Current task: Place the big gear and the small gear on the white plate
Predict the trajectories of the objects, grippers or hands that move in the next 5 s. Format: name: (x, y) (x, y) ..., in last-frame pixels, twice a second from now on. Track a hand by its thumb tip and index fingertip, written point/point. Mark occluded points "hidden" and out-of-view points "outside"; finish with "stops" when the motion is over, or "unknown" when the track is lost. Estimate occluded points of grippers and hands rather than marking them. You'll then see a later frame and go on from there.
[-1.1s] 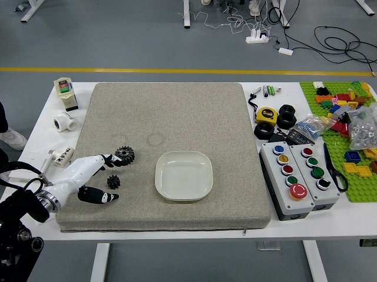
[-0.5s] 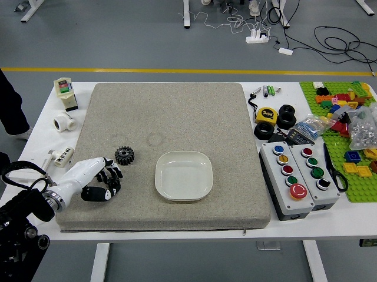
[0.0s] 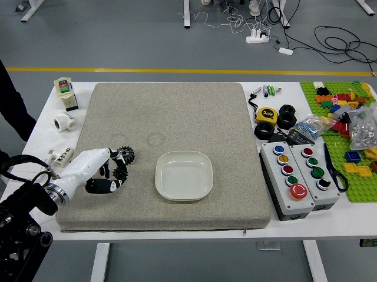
small black gear: (120, 173) (177, 177) (177, 175) (171, 174) (171, 174) (171, 174) (171, 174) (171, 174) (171, 174) (176, 183) (179, 188)
big dark metal gear: (124, 155) (124, 155) (124, 155) (124, 155) (124, 155) (124, 157) (127, 146) (152, 149) (190, 167) (196, 184) (196, 184)
white and black robot hand: (124, 179)/(126, 172) (180, 185)/(184, 176) (179, 179)/(193, 140) (151, 168)/(156, 125) (135, 174)/(137, 135) (129, 169)/(130, 147) (131, 156)/(132, 138) (155, 161)/(158, 140) (193, 181)/(197, 156) (197, 183)/(204, 133) (168, 154)/(163, 109)

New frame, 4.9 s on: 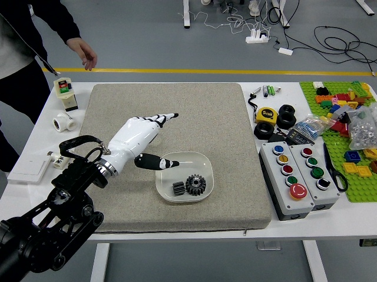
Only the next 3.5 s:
white and black robot hand: (179, 163)/(178, 115) (126, 118)/(105, 86) (88, 105)/(85, 102) (85, 101)/(90, 107) (83, 100)/(89, 108) (82, 102)/(88, 108) (81, 104)/(85, 107) (81, 106)/(84, 109)
human hand: (84, 63)/(90, 70) (103, 83)/(110, 82) (46, 67)/(51, 66) outside outside outside outside outside

